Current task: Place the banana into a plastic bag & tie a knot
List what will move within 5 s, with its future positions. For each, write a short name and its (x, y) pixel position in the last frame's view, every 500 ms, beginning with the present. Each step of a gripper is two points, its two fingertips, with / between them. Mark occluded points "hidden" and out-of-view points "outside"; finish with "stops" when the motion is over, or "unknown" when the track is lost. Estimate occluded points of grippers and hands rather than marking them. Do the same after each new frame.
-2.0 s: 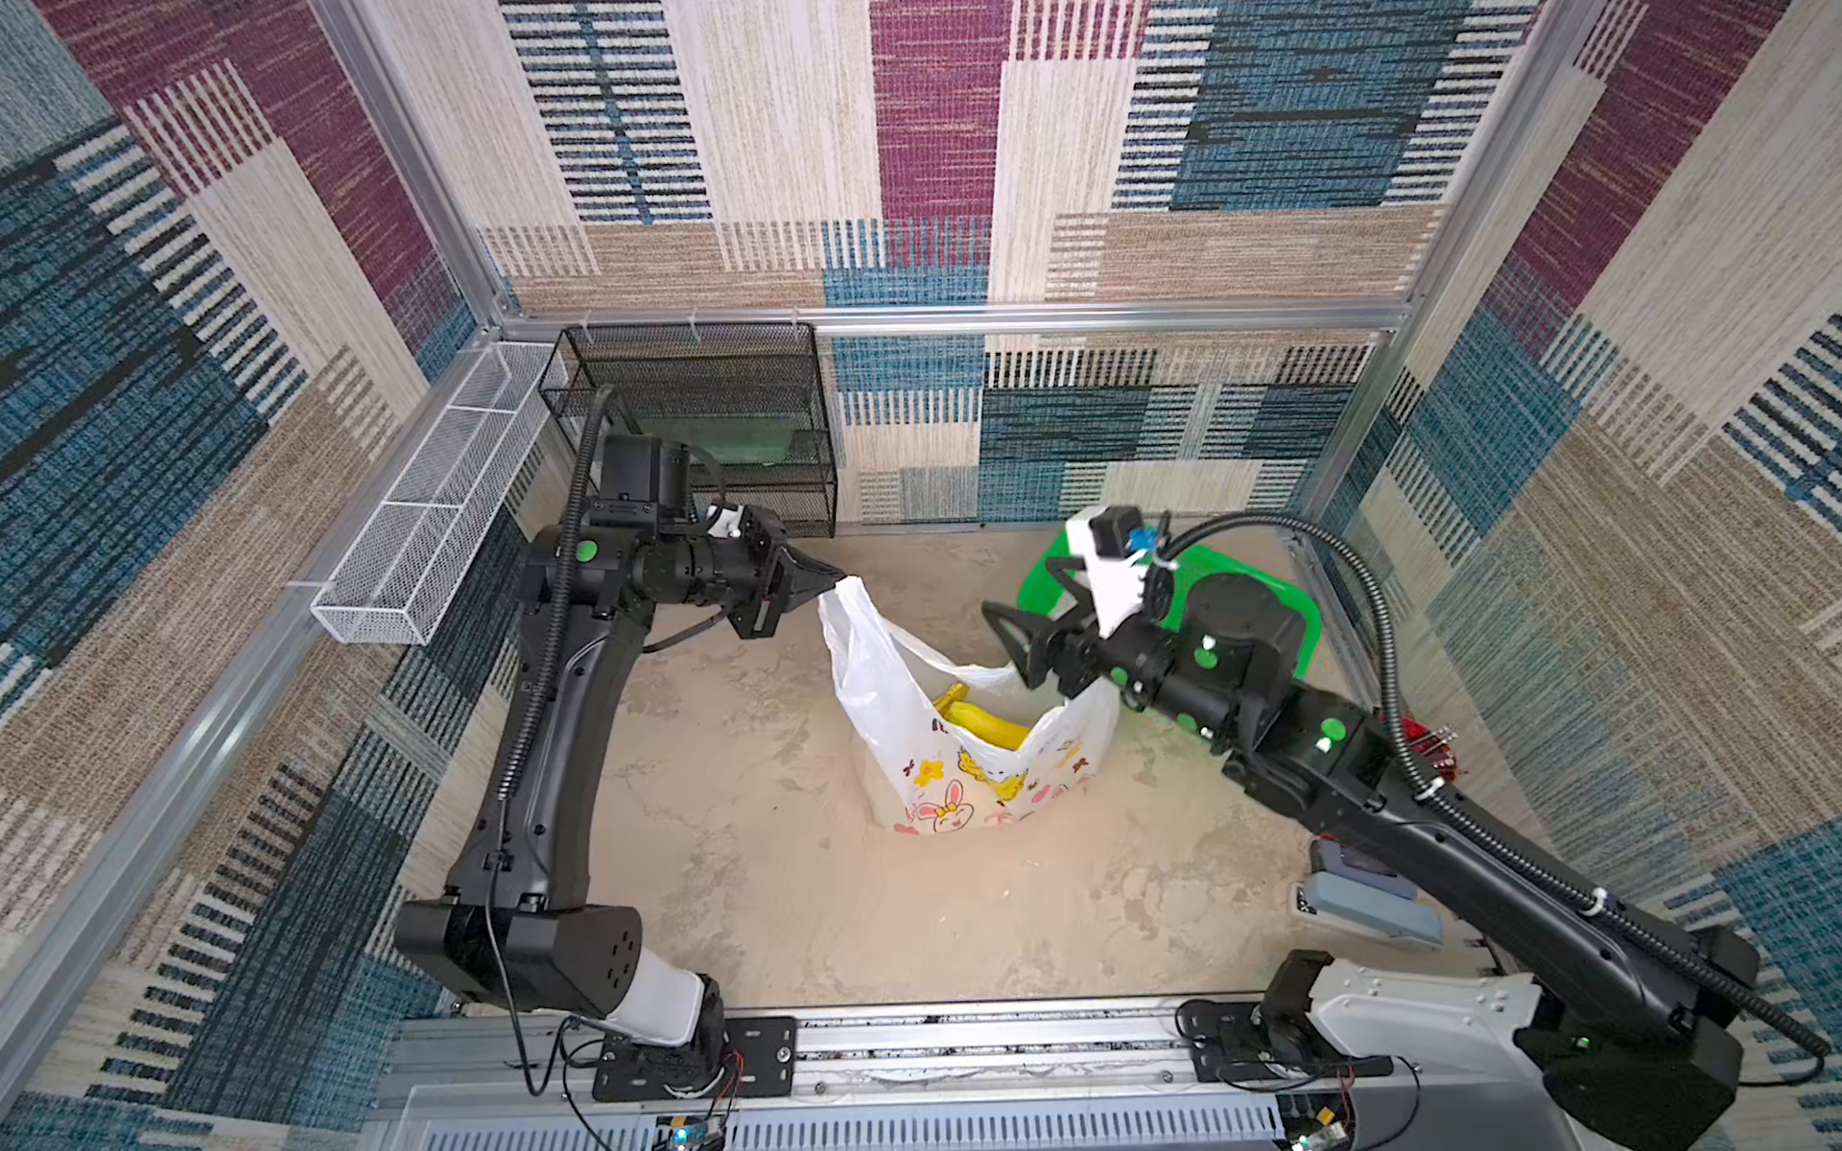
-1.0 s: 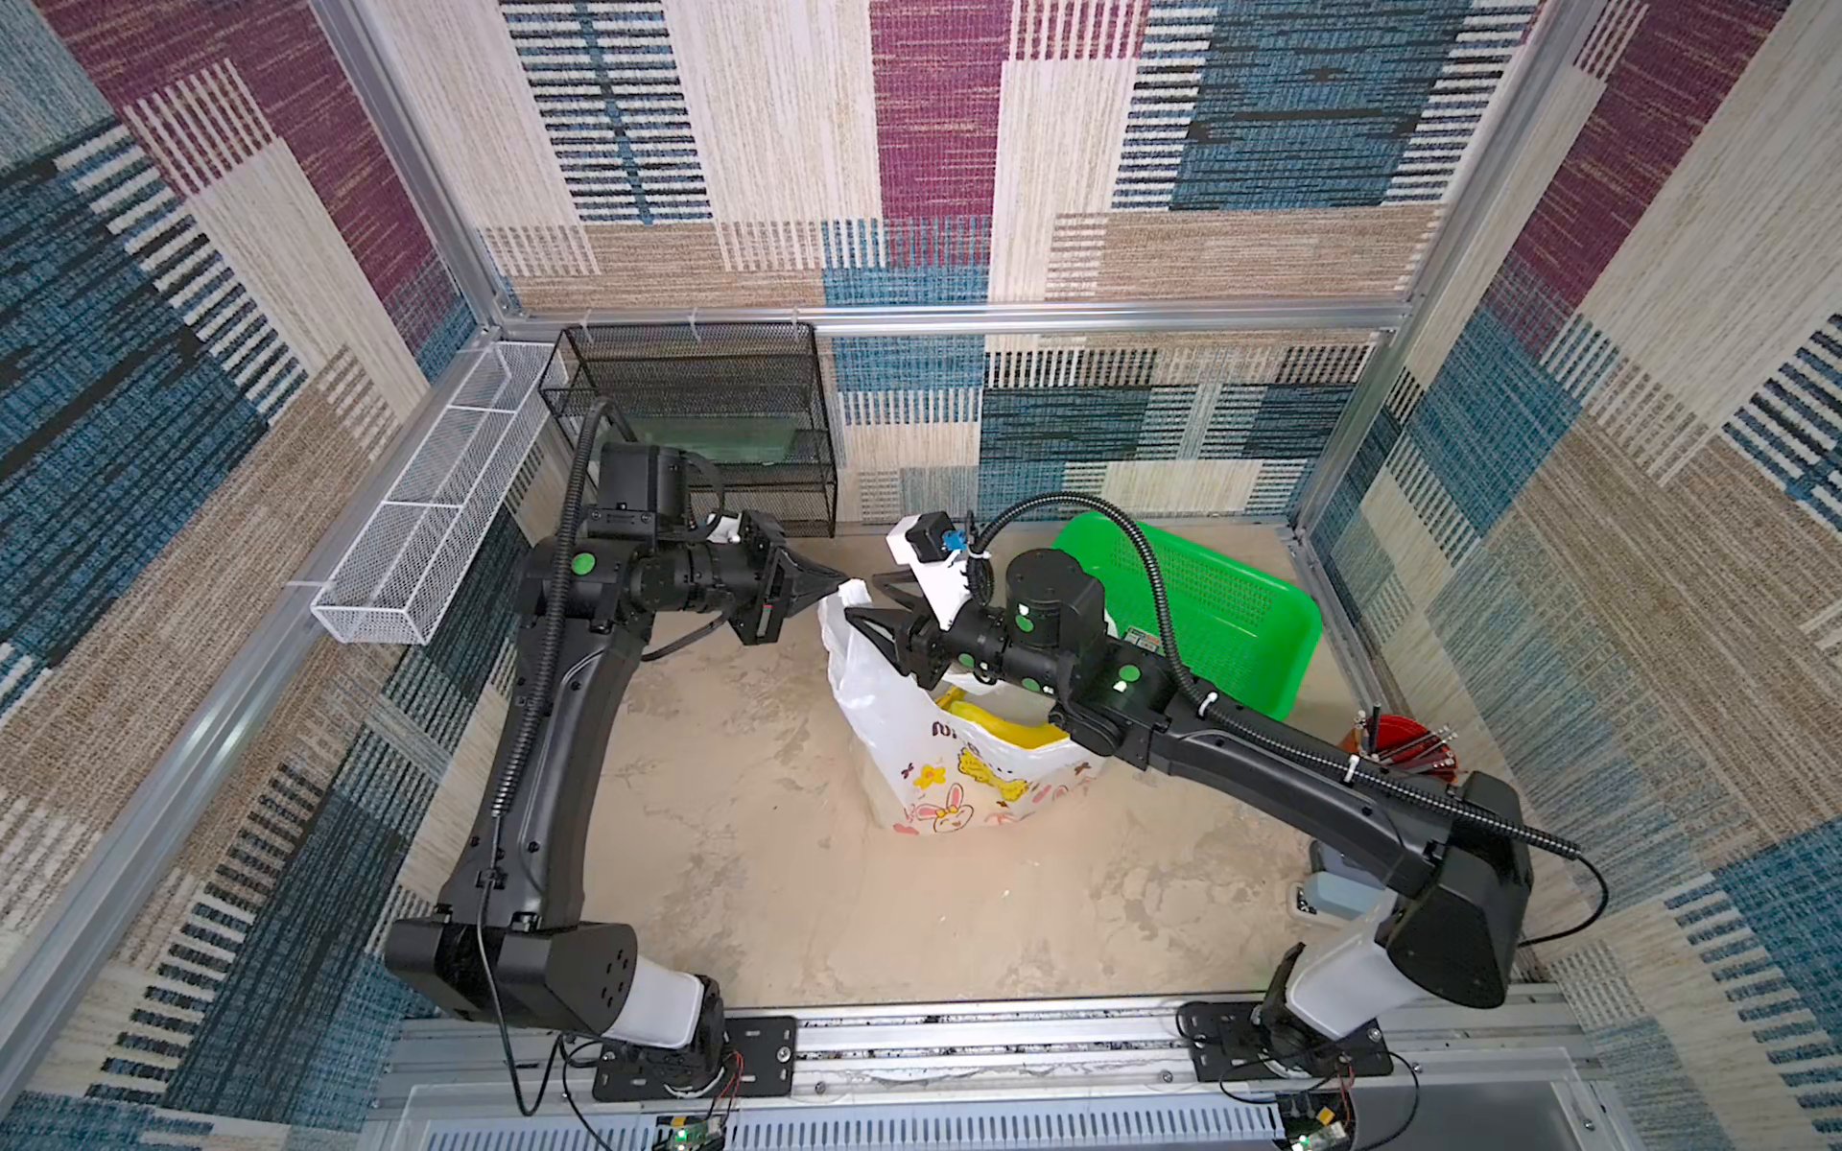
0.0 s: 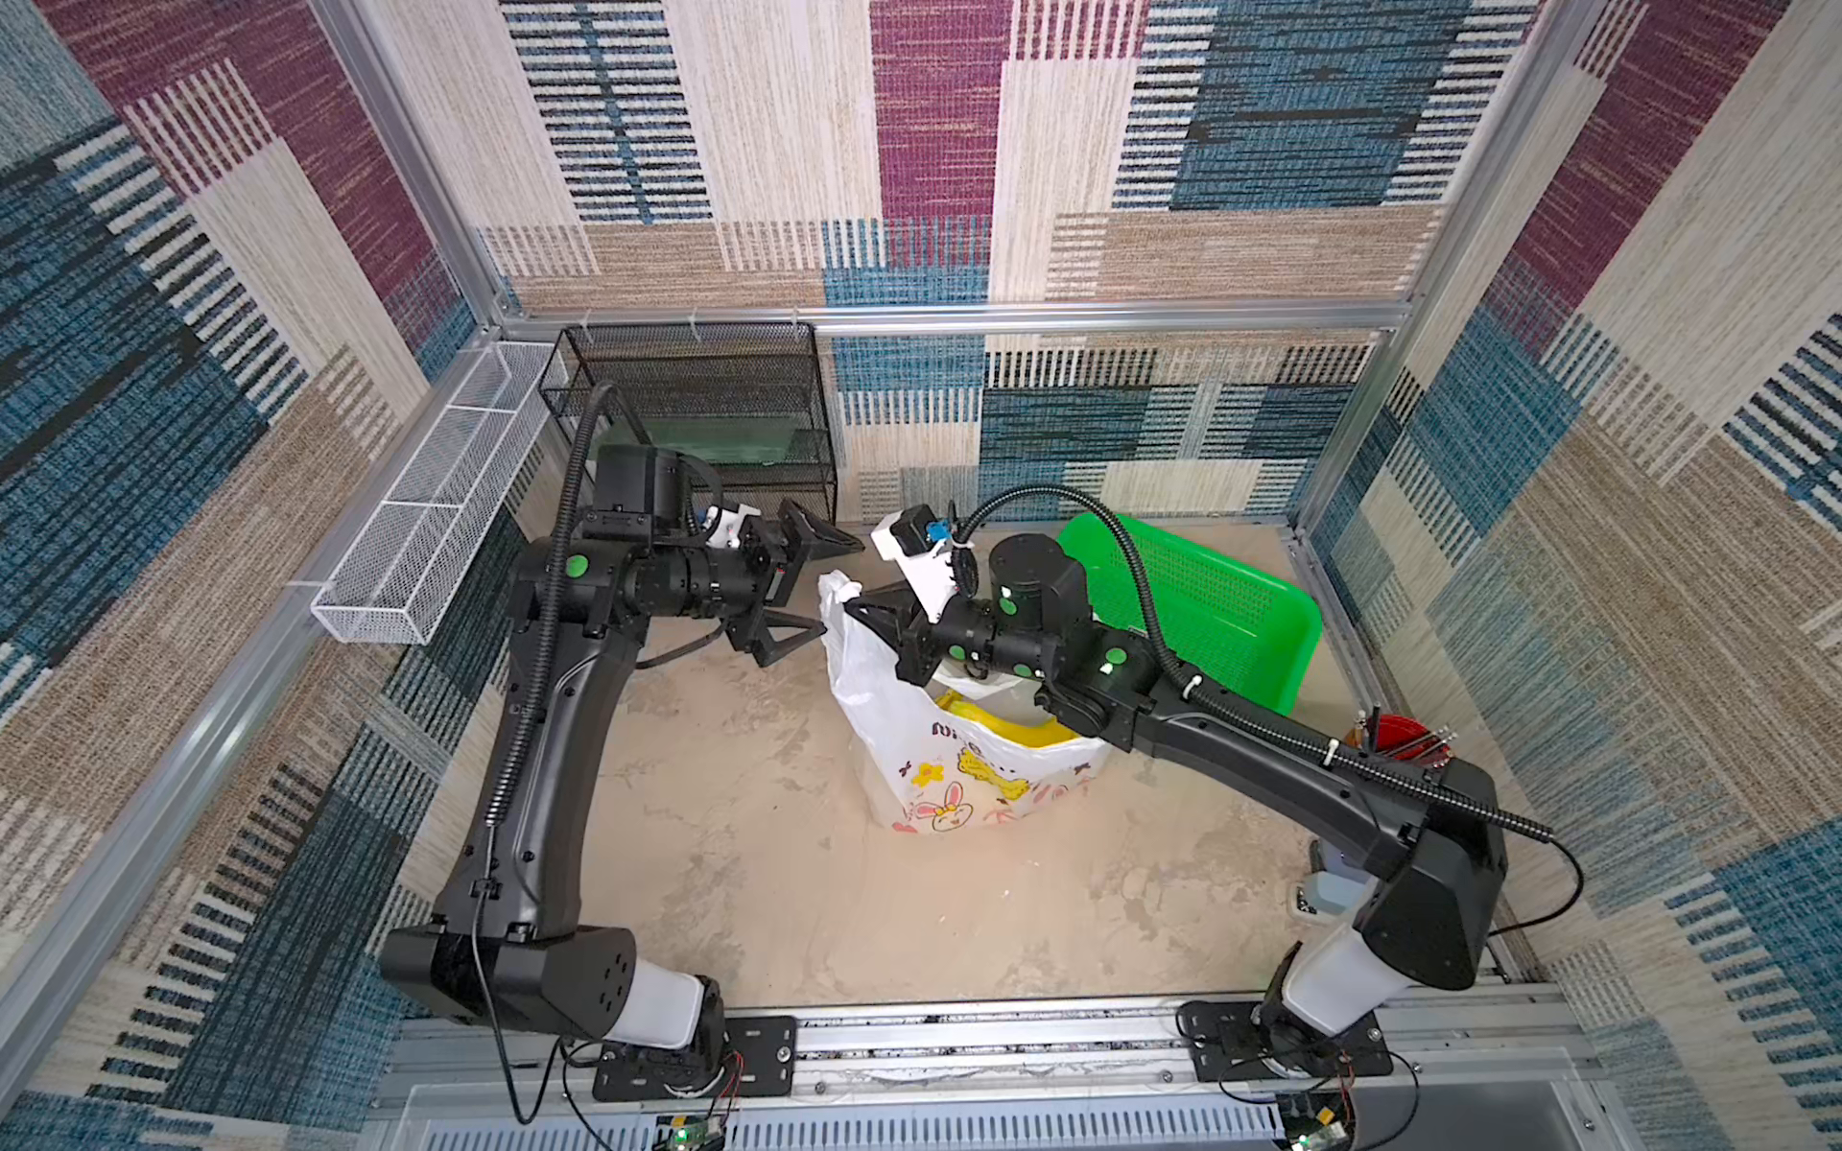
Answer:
yellow banana: (1001, 725) (1005, 726) (1008, 727) (1007, 731) (1001, 734) (1010, 740) hidden (938, 742) (934, 746) (929, 749) (921, 754)
robot's left gripper: (827, 624)/(861, 547) (830, 573)/(875, 567) (825, 573)/(879, 587) (853, 578)/(883, 587) (874, 591)/(876, 591) (879, 594)/(880, 593) (876, 587)/(877, 587) (853, 587)/(854, 586) (825, 585)/(845, 567) (794, 583)/(852, 554) (801, 542)/(865, 531)
robot's right gripper: (845, 605)/(846, 603) (845, 602)/(846, 601) (855, 602)/(856, 600) (861, 607)/(862, 606) (864, 607)/(865, 606) (861, 666)/(910, 604) (841, 624)/(868, 602) (857, 670)/(858, 669) (856, 675)/(857, 673) (848, 690)/(869, 669) (868, 597)/(935, 544)

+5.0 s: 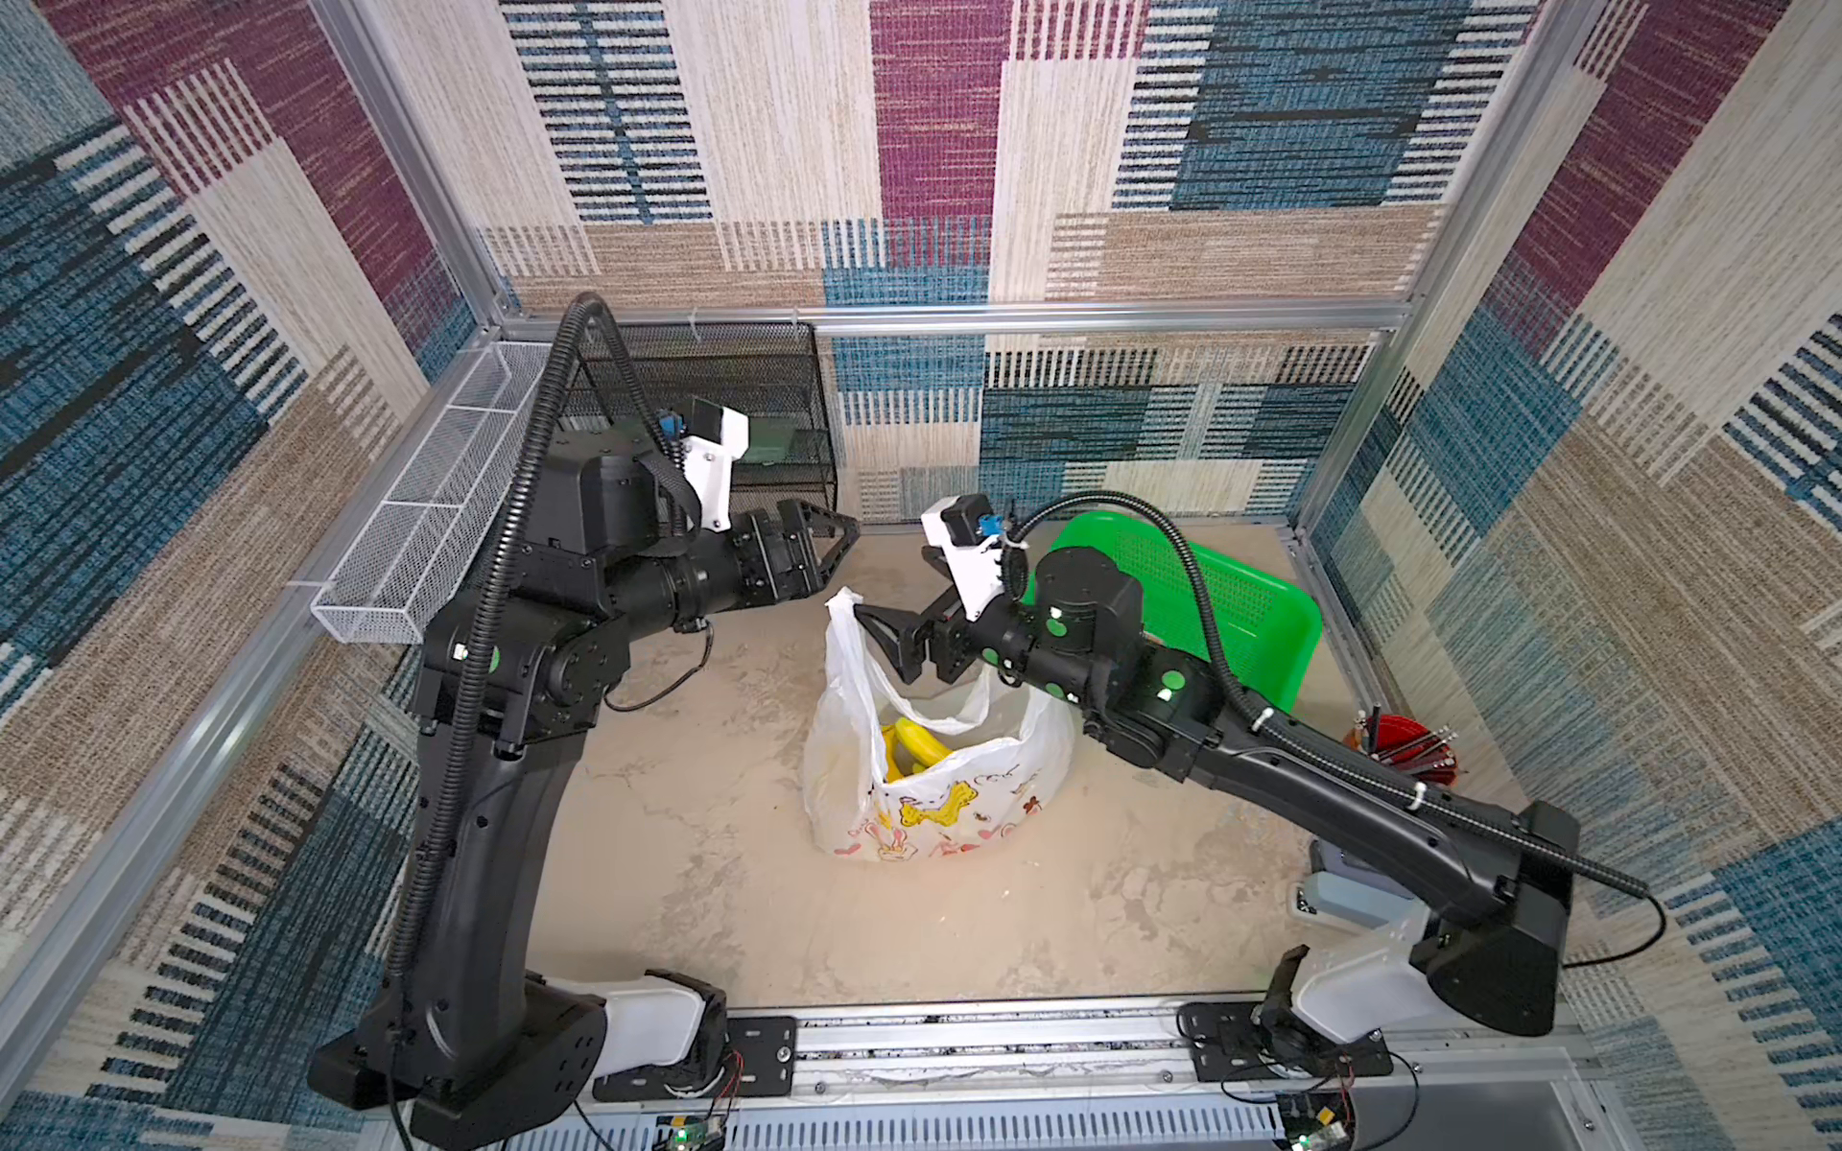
robot's left gripper: (794, 542)/(858, 529) (939, 565)/(998, 591) (907, 598)/(964, 622) (949, 617)/(1000, 637) (954, 626)/(996, 643) (979, 620)/(981, 621) (988, 619)/(989, 620) (991, 614)/(992, 614) (983, 605)/(984, 605) (986, 602)/(987, 602) (968, 594)/(969, 594)
robot's right gripper: (859, 606)/(924, 552) (1076, 562)/(1151, 537) (1032, 616)/(1093, 578) (1021, 650)/(1078, 599) (1028, 654)/(1086, 604) (1030, 669)/(1089, 619) (975, 635)/(1041, 585) (932, 634)/(996, 587) (973, 647)/(1039, 606) (946, 599)/(979, 583) (948, 643)/(957, 639)

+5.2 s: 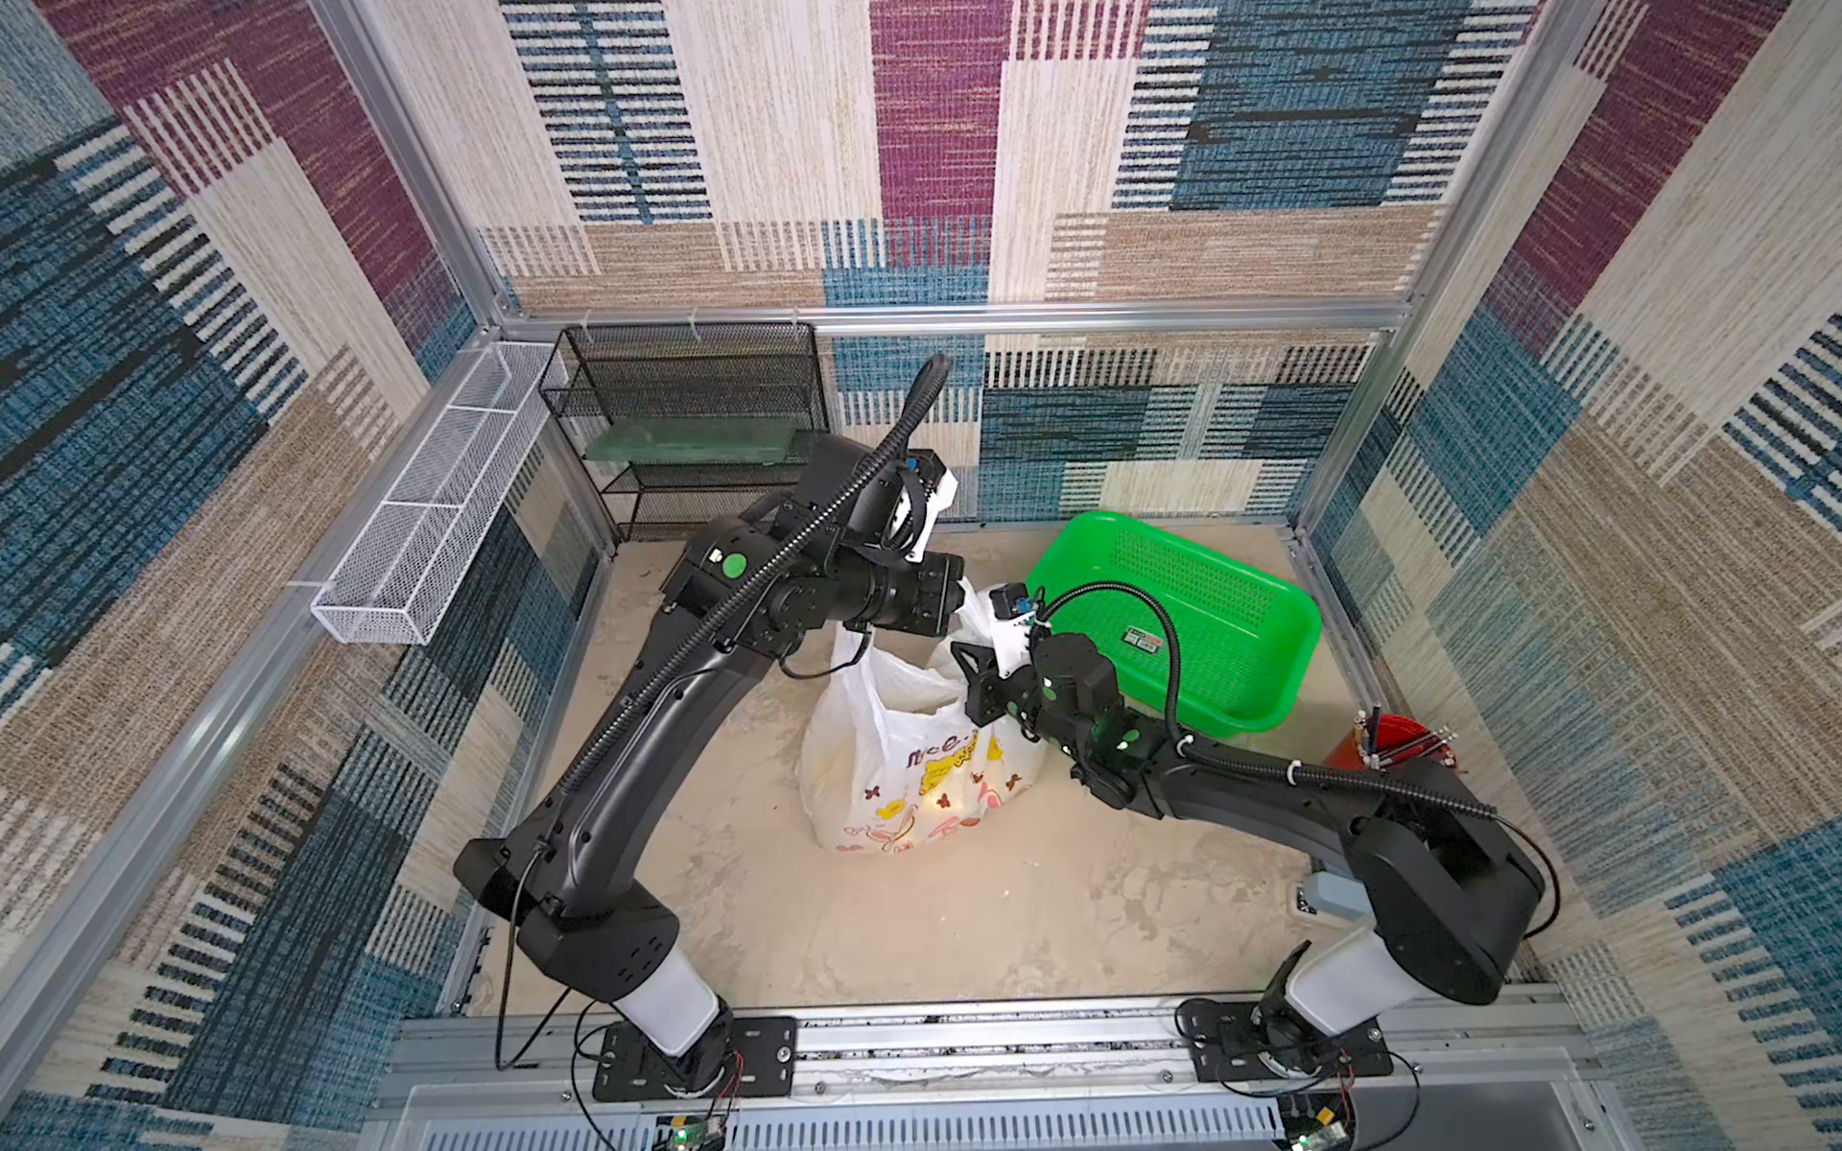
robot's left gripper: (961, 597)/(962, 598) (900, 582)/(967, 595) (935, 605)/(976, 618) (946, 643)/(947, 643) (923, 668)/(924, 668) (912, 678)/(913, 678) (908, 681)/(909, 681) (904, 679)/(905, 679) (900, 682)/(901, 681) (895, 684)/(896, 684) (888, 698)/(920, 672)
robot's right gripper: (954, 645)/(956, 644) (951, 657)/(953, 657) (951, 658)/(953, 657) (944, 659)/(969, 645) (985, 666)/(1028, 627) (938, 610)/(954, 557) (884, 630)/(886, 581) (898, 600)/(898, 596) (949, 655)/(950, 653) (948, 737)/(949, 735) (945, 747)/(946, 745)

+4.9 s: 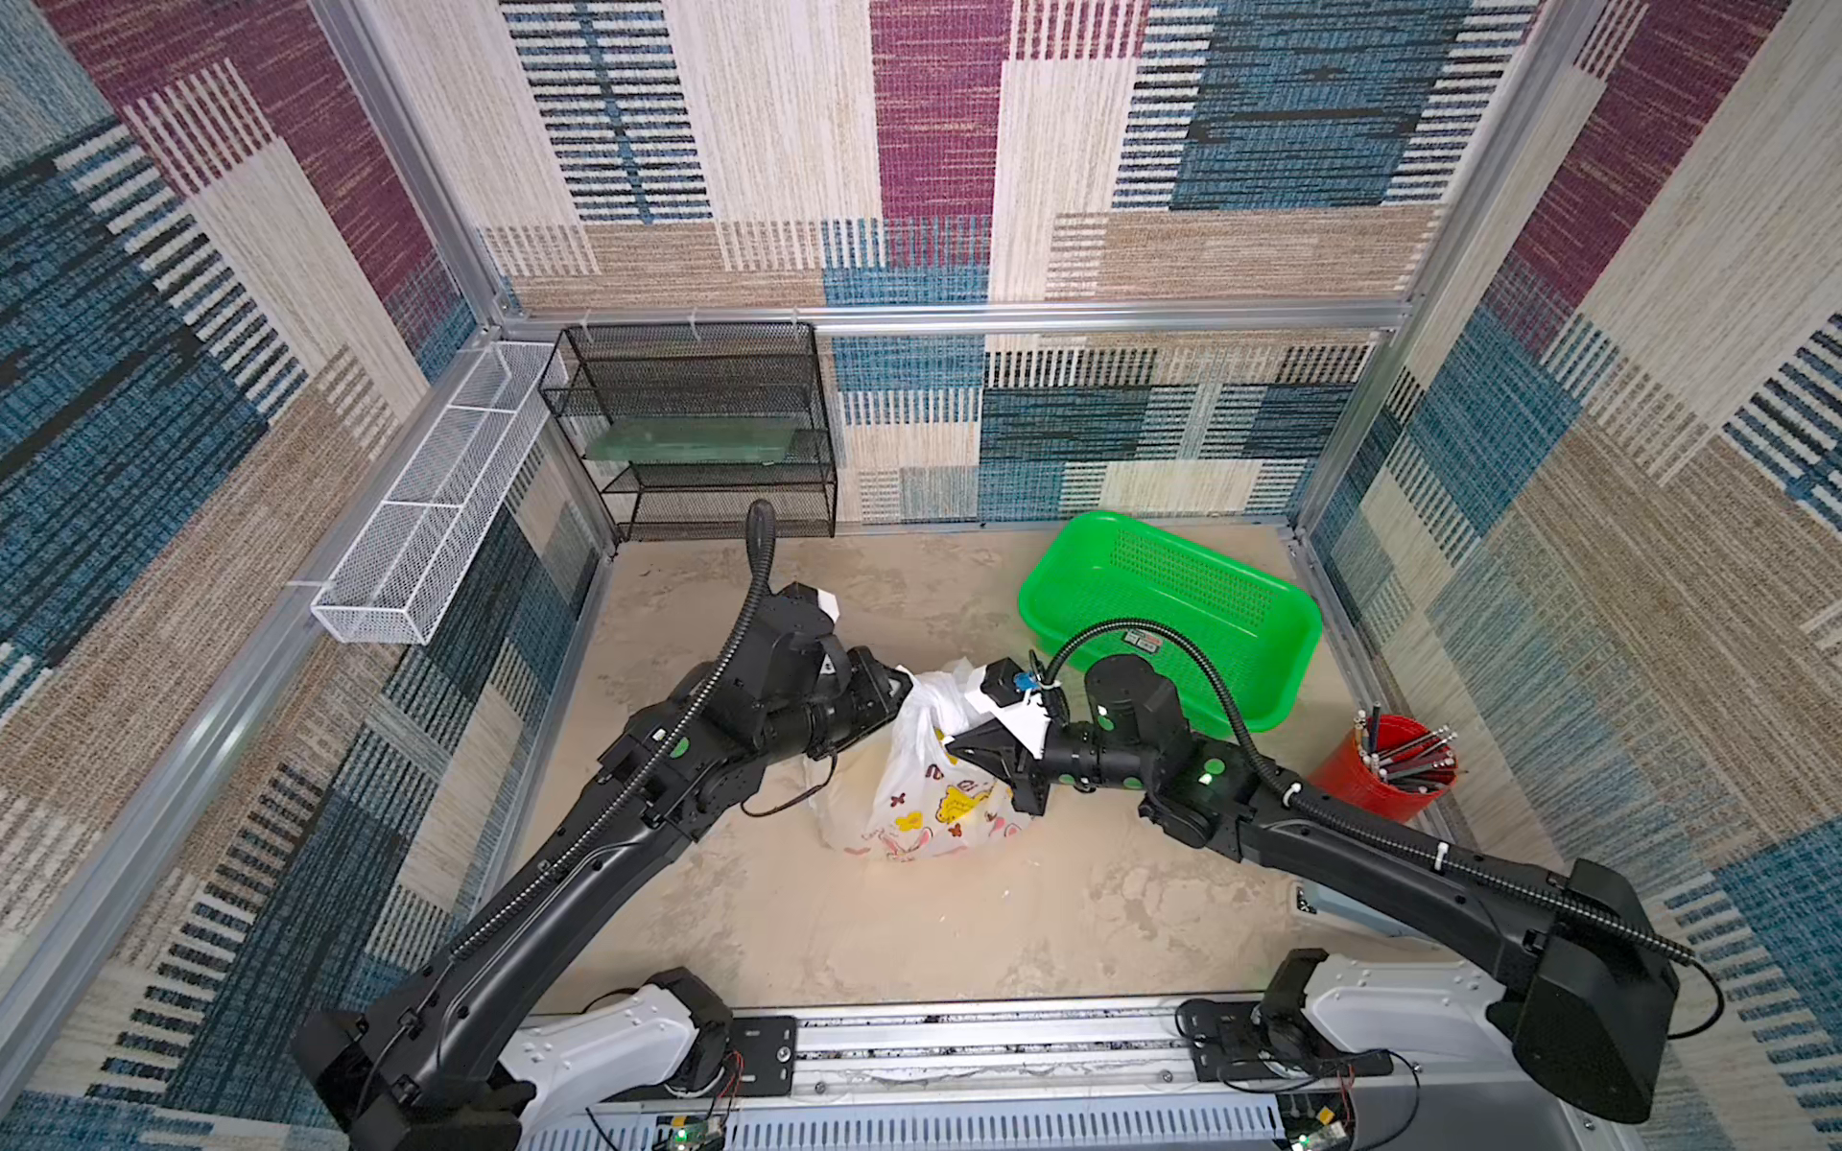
robot's left gripper: (899, 687)/(909, 680) (874, 729)/(914, 669) (928, 733)/(959, 657) (929, 719)/(961, 657) (920, 728)/(954, 681) (924, 706)/(939, 688) (918, 704)/(946, 674) (938, 688)/(945, 681) (954, 684)/(955, 684) stops
robot's right gripper: (947, 749)/(947, 747) (943, 744)/(944, 742) (942, 750)/(943, 748) (943, 751)/(943, 749) (944, 745)/(944, 743) (944, 746)/(945, 744) (946, 744)/(946, 742) (945, 741)/(946, 739) (954, 739)/(970, 707) (1014, 673)/(1047, 674) (990, 651)/(993, 718)

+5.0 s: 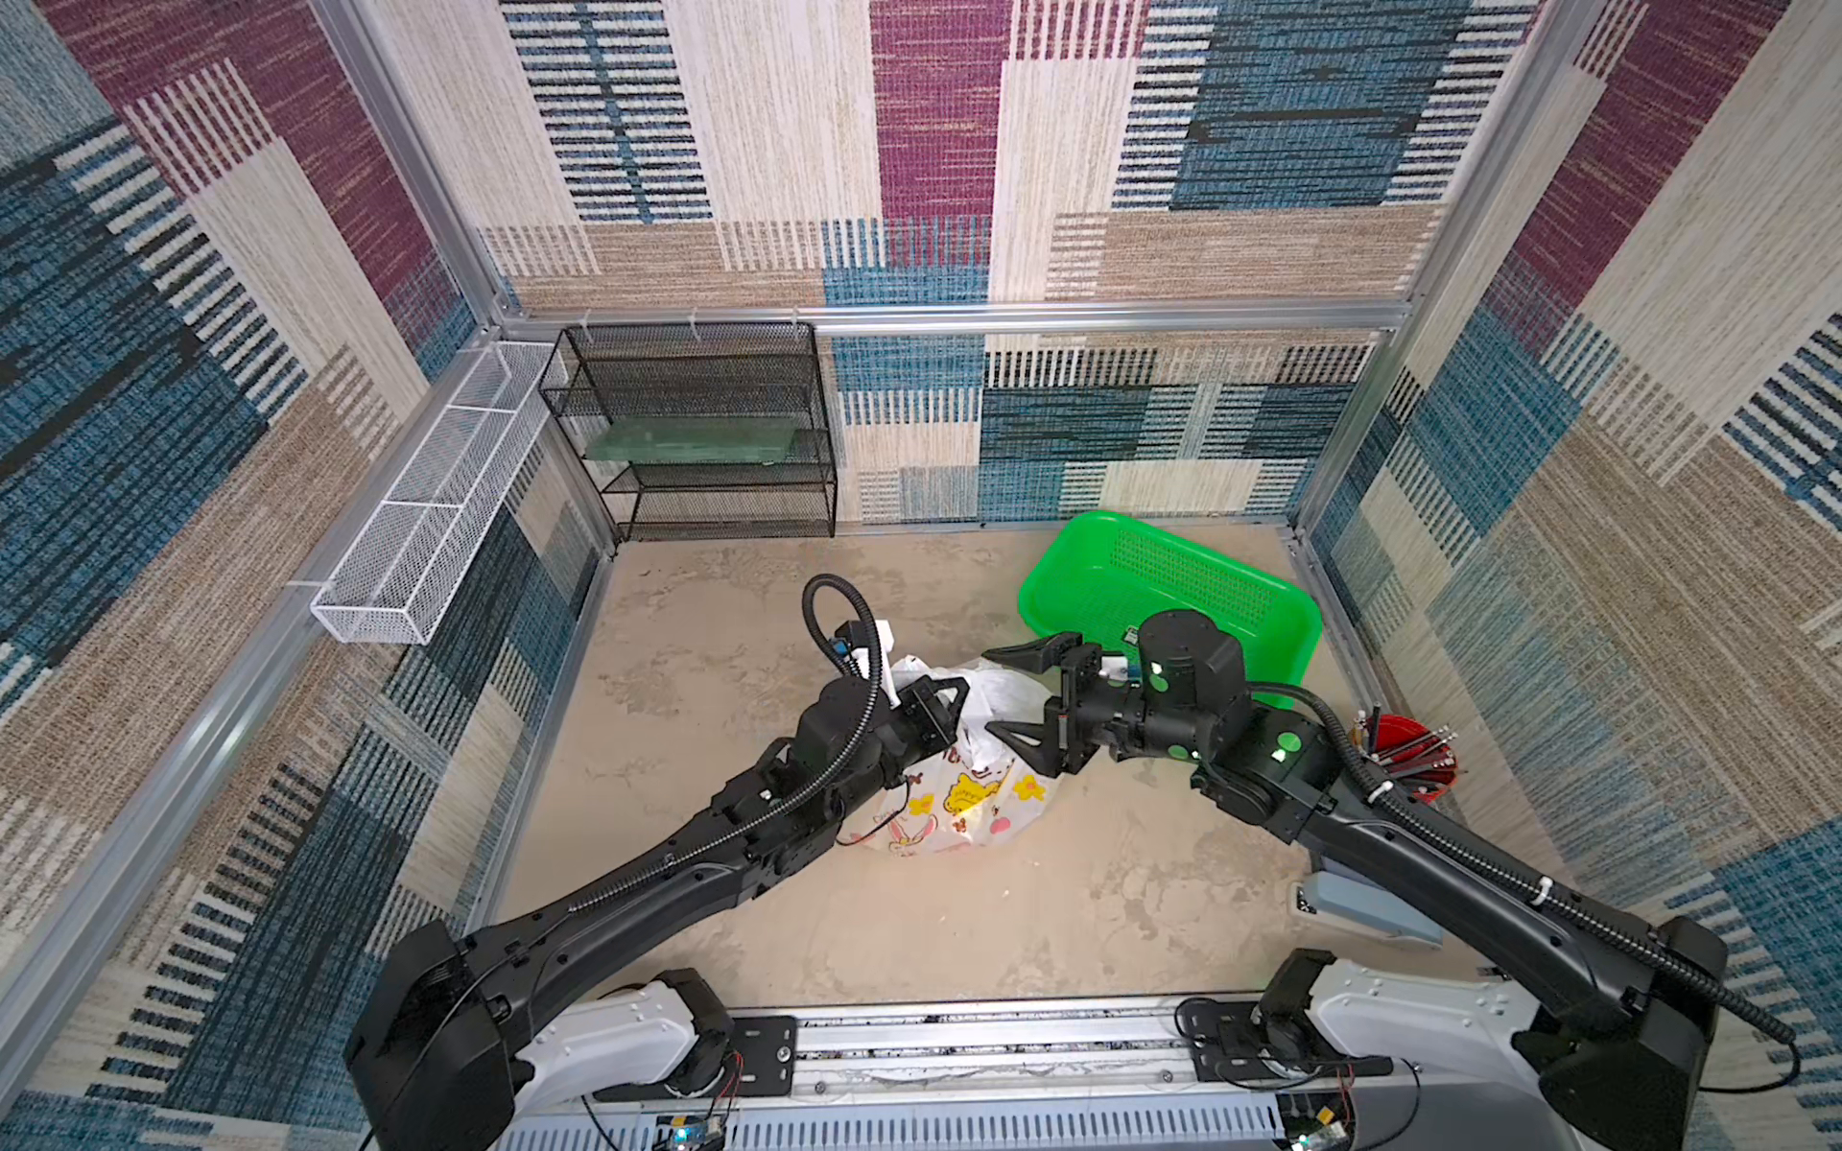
robot's left gripper: (965, 684)/(965, 684) (970, 691)/(971, 691) (980, 697)/(980, 697) (987, 698)/(988, 698) (992, 701)/(993, 701) (996, 698)/(997, 698) (961, 693)/(1004, 687) (871, 724)/(921, 672) (856, 670)/(887, 621) (888, 705)/(912, 658) (936, 698)/(948, 663)
robot's right gripper: (985, 655)/(987, 723) (978, 665)/(979, 728) (976, 665)/(980, 731) (985, 671)/(989, 727) (979, 681)/(982, 723) (978, 698)/(979, 704) (998, 654)/(999, 656) (994, 646)/(995, 648) (978, 658)/(979, 659) (965, 675)/(965, 675) (950, 680)/(951, 680)

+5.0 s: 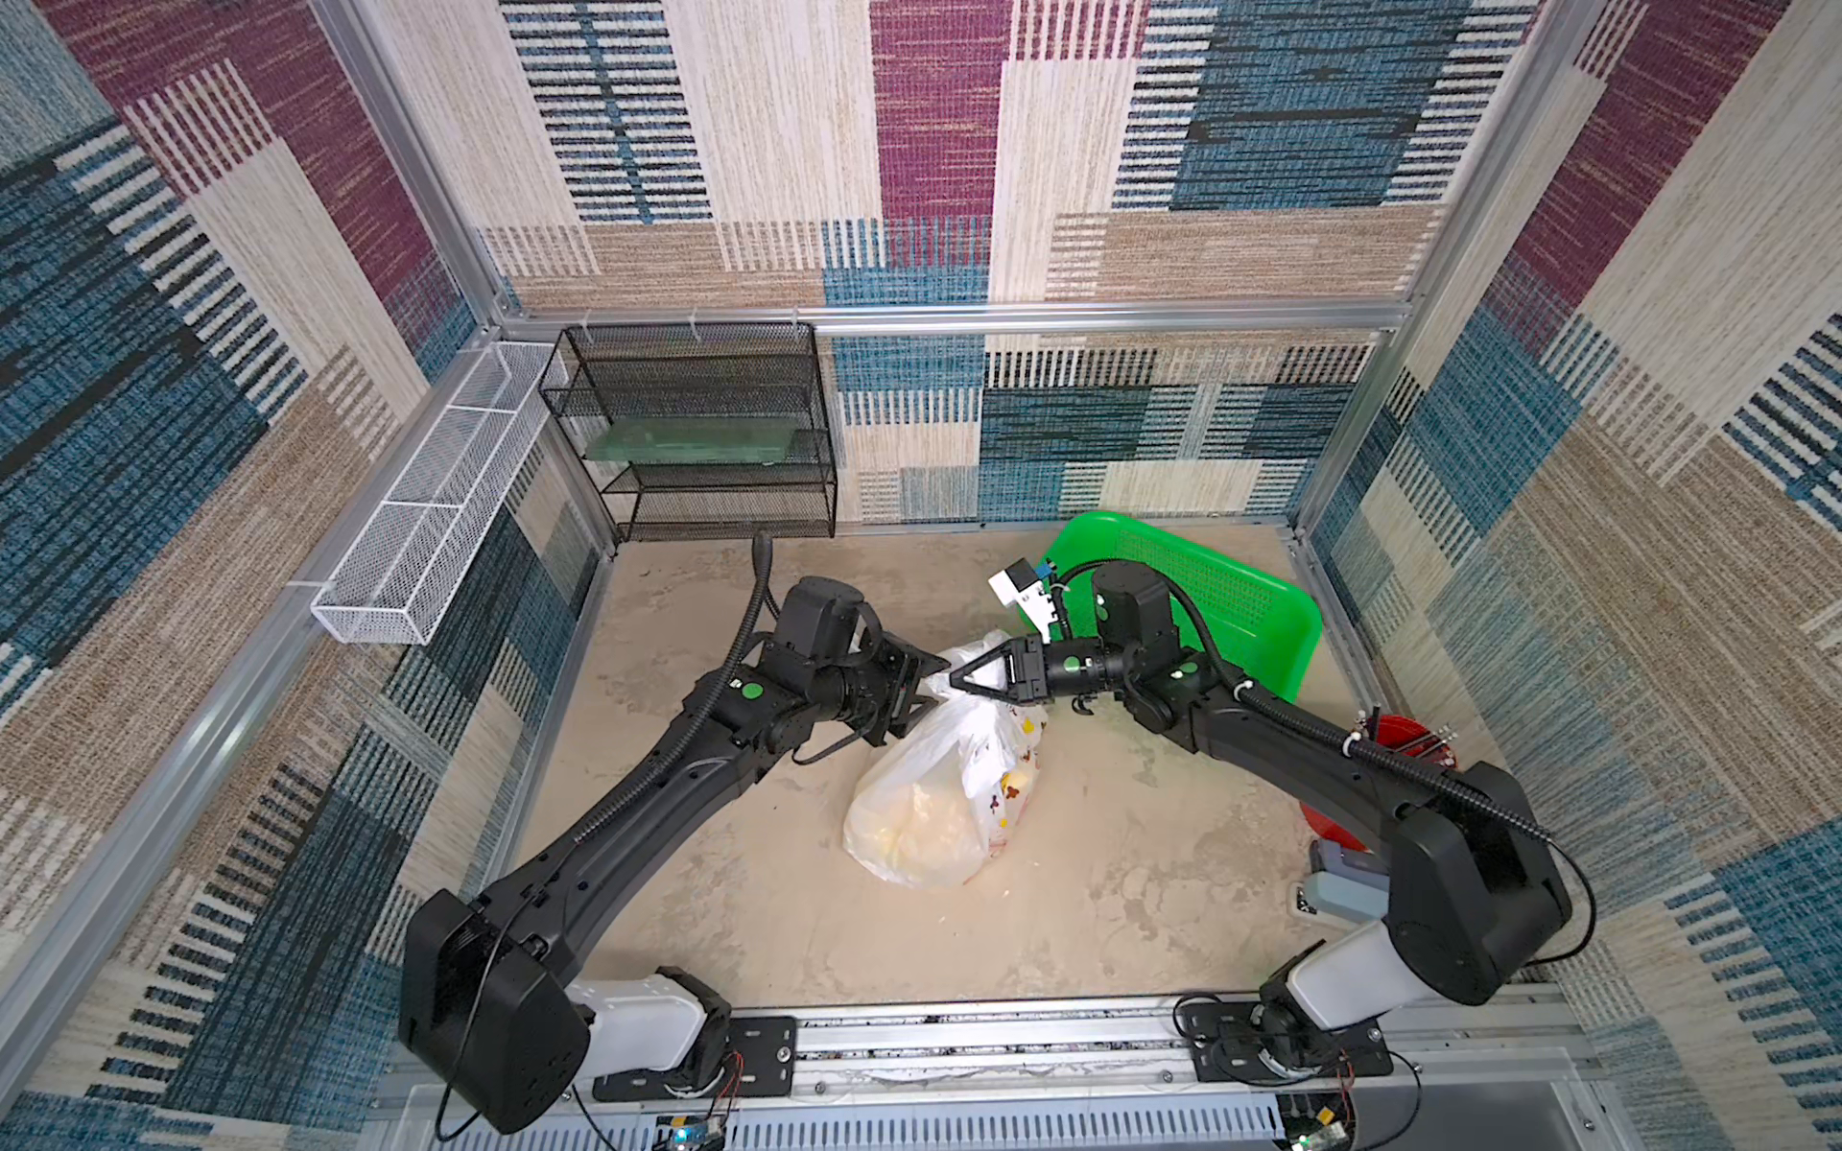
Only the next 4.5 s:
robot's left gripper: (936, 698)/(947, 663) (947, 685)/(951, 671) (947, 684)/(947, 683) (947, 689)/(947, 688) (949, 684)/(950, 683) (948, 685)/(948, 684) (946, 688)/(946, 687) (902, 620)/(902, 619) (847, 611)/(847, 610) (842, 607)/(842, 607)
robot's right gripper: (950, 680)/(951, 680) (944, 683)/(944, 683) (941, 677)/(945, 678) (965, 680)/(986, 681) (983, 755)/(1012, 748) (945, 754)/(979, 747) (976, 759)/(979, 759) (1023, 773)/(1025, 773) (1061, 819)/(1063, 818) (1056, 796)/(1086, 792)

